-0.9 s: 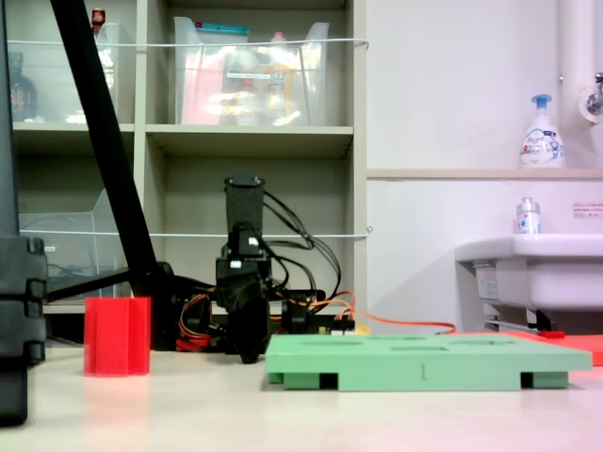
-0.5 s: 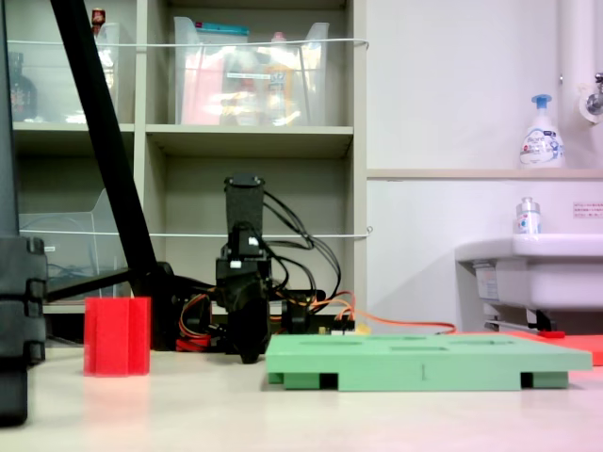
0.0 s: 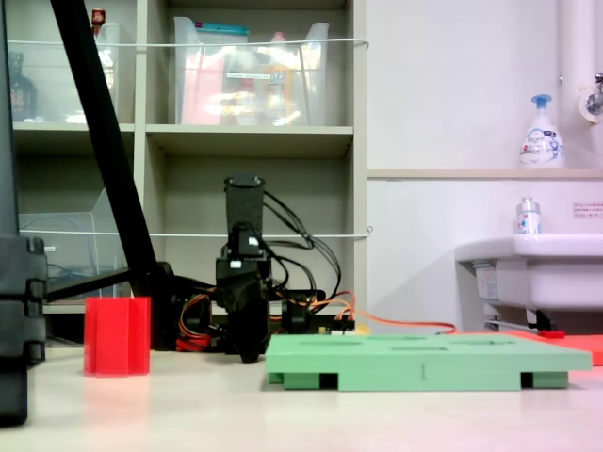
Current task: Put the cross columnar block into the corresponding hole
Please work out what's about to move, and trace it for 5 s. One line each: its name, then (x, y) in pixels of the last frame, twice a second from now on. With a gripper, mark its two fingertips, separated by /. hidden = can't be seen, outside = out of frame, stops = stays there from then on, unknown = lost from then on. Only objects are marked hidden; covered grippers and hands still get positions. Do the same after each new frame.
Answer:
red cross-shaped block: (117, 336) (117, 336) (117, 336) (117, 336) (117, 336) (117, 335) (128, 324) (182, 279) (303, 275) (402, 291) (443, 299)
black robot gripper: (247, 360)/(252, 361) (181, 321)/(231, 349) (159, 255)/(216, 270) (99, 253)/(182, 284) (56, 277)/(160, 316) (60, 307)/(157, 332) (89, 310)/(168, 321) (150, 263)/(225, 275) (271, 261)/(343, 268) (365, 280)/(438, 280) (404, 292)/(477, 286)

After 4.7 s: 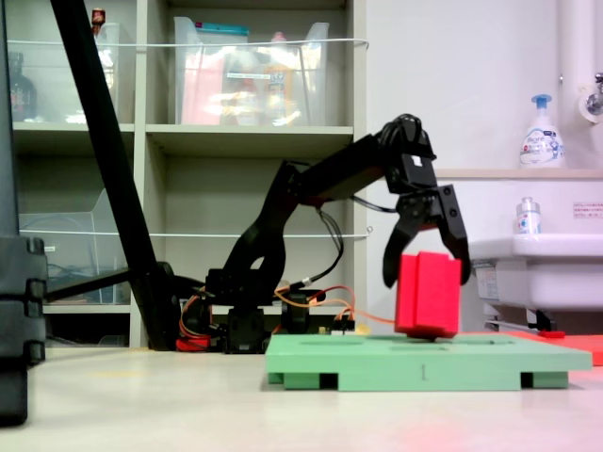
red cross-shaped block: (428, 296) (453, 300) (479, 305) (483, 320) (484, 336) stops
black robot gripper: (389, 286)/(464, 283) (413, 296)/(487, 288) (437, 305)/(510, 292) (441, 319)/(516, 307) (439, 333)/(522, 322) (409, 271)/(503, 266) (333, 142)/(340, 139) (236, 257)/(243, 259) (245, 336)/(251, 338) (248, 356)/(253, 357) (249, 360)/(253, 361)

